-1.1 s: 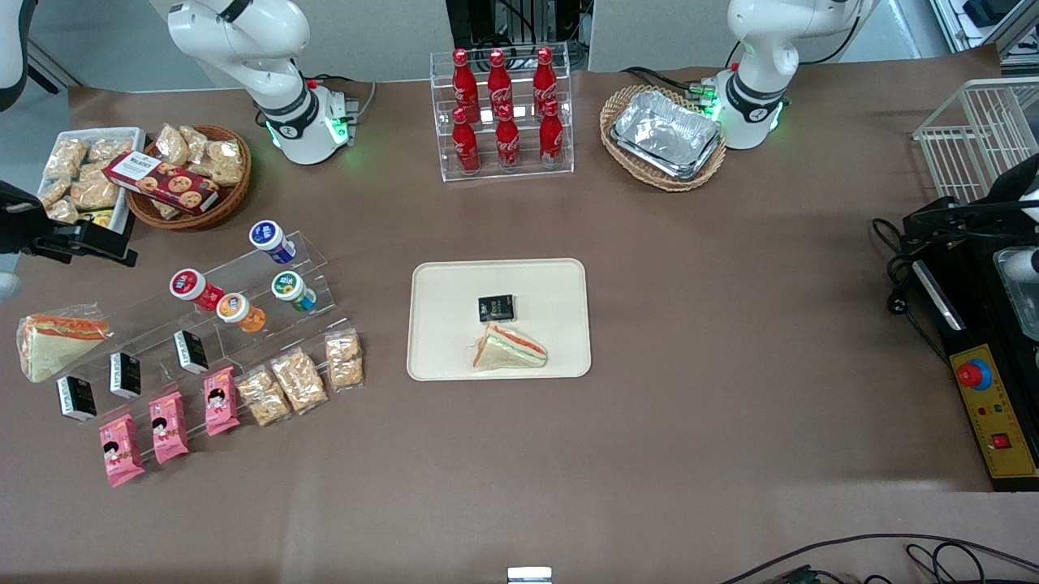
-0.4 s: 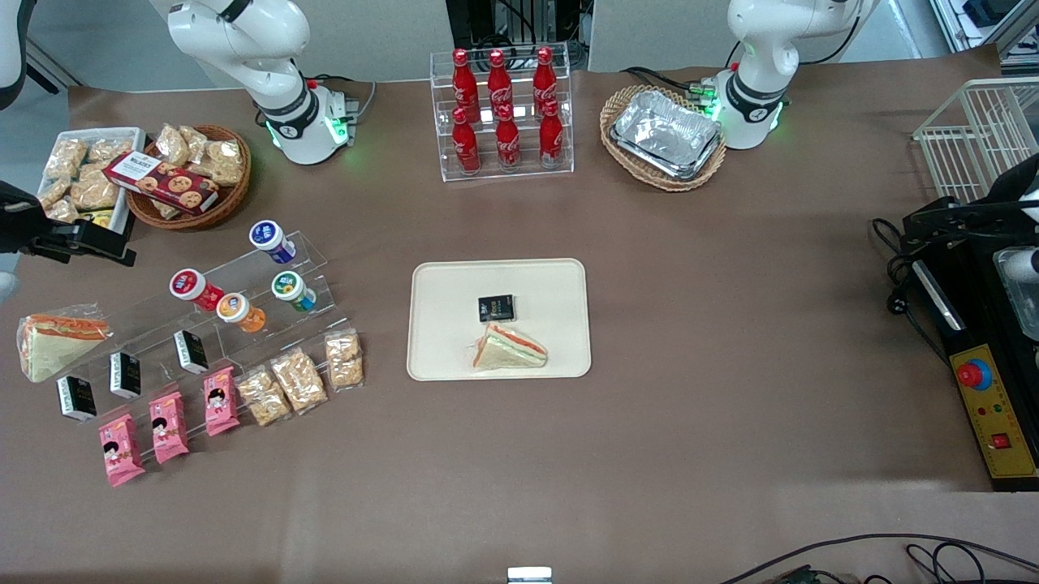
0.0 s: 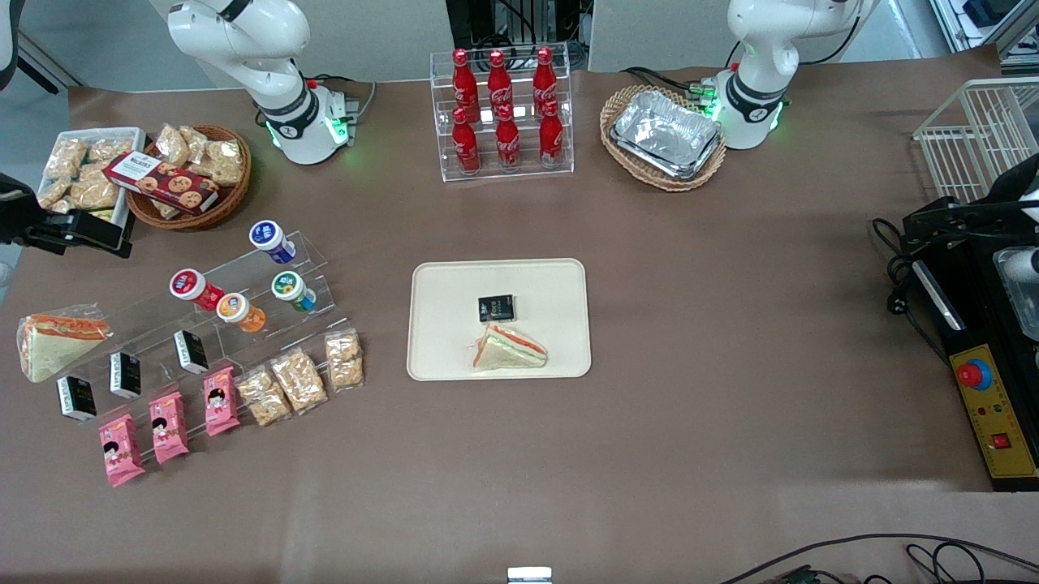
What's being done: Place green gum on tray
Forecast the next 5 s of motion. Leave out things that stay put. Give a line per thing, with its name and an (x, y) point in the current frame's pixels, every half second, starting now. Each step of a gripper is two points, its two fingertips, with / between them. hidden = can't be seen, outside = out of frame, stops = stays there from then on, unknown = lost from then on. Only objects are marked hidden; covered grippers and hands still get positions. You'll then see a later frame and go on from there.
green gum bottle: (294, 290) (294, 290) (294, 290) (294, 290) (294, 290) (294, 290) (294, 290) (294, 290) (289, 289) (262, 279) (234, 270)
gripper: (69, 249)/(128, 251) (68, 242)/(127, 244) (76, 239)/(134, 242) (120, 240)/(174, 240) (194, 266)/(243, 263) (235, 277)/(281, 272) (256, 284)/(300, 279) (265, 289)/(308, 284) (279, 290)/(307, 287) (272, 289)/(300, 285) (216, 269)/(247, 262)

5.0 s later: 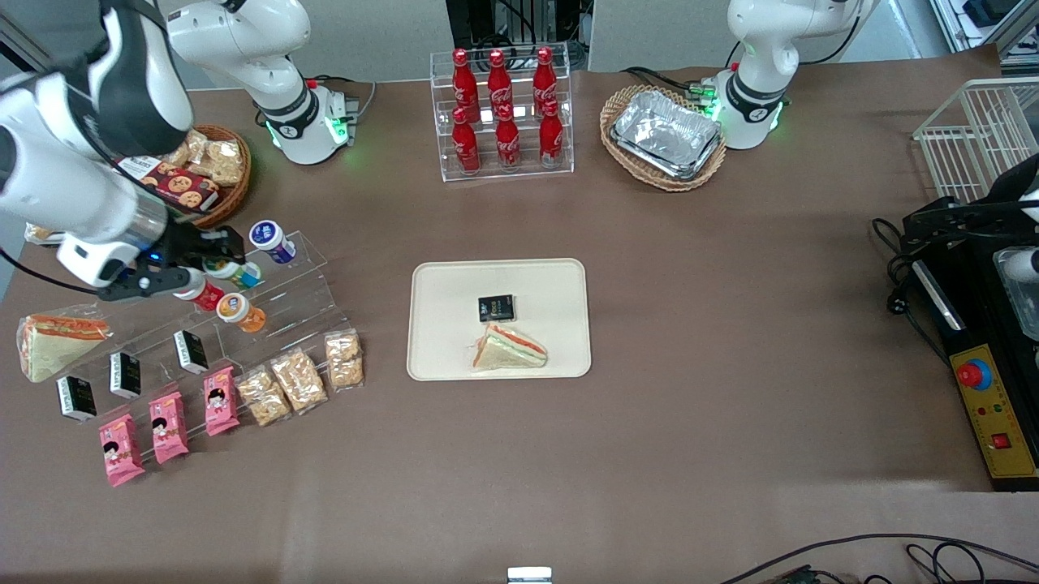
green gum bottle: (232, 269) (217, 253) (333, 247) (403, 268) (414, 277) (424, 287) (431, 292) stops
gripper: (212, 267)/(243, 260) (196, 246)/(229, 239) (317, 238)/(350, 237) (395, 261)/(425, 262) (412, 279)/(439, 280) (417, 287)/(443, 289) (415, 284)/(452, 286) (400, 292)/(442, 295) (306, 297)/(357, 299) (184, 275)/(242, 273) (66, 268)/(126, 264)

